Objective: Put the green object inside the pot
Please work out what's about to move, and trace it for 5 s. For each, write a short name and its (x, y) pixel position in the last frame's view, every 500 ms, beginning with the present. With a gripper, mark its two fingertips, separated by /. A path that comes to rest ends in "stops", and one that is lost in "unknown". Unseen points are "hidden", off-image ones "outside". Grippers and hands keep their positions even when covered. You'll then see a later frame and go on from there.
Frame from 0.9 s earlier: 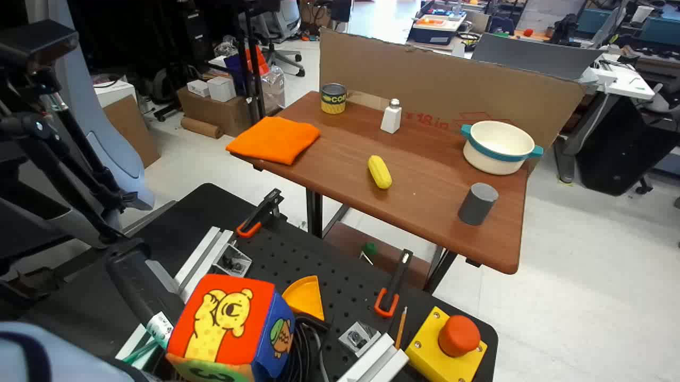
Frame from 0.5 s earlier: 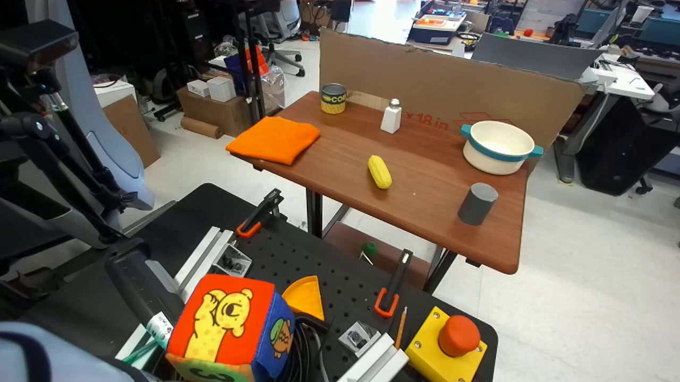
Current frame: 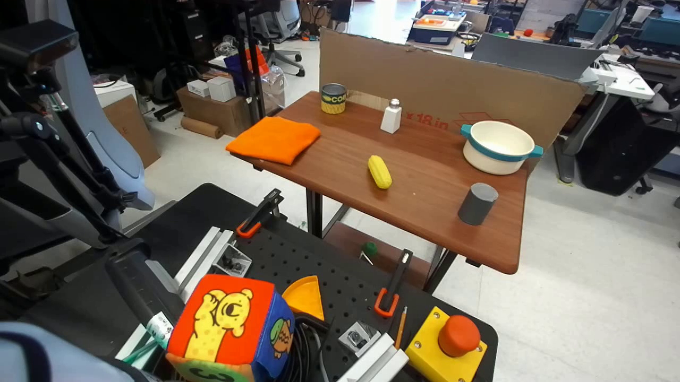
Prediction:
gray cylinder: (477, 204) (477, 204) (477, 204) (477, 204) (477, 204) (477, 204) (477, 204) (480, 193) (497, 140) (514, 86) (511, 99)
gripper: (341, 19)/(277, 11) (342, 20)/(277, 11) (395, 51)/(331, 38) (471, 95)/(406, 80) (508, 150)/(447, 130) (512, 189)/(460, 168) (508, 220)/(458, 200) (488, 219)/(461, 208) (503, 157)/(478, 148) (524, 96)/(500, 87) (530, 120)/(509, 112)

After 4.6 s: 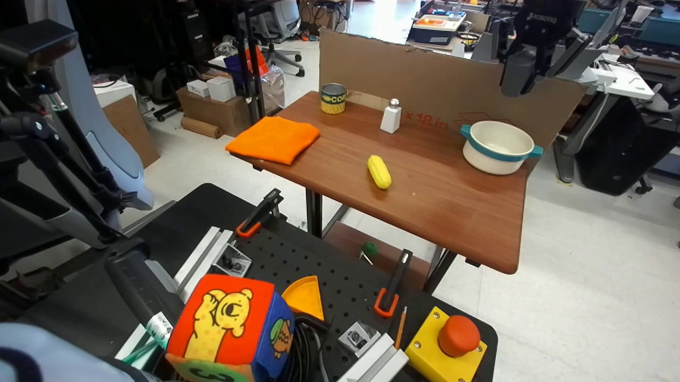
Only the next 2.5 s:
gray cylinder: (517, 75) (509, 105) (501, 134) (494, 148) stops
gripper: (527, 95)/(504, 87) (527, 129)/(506, 121) (510, 159)/(491, 151) (503, 164)/(479, 155) (529, 138)/(486, 125) (530, 127)/(485, 113)

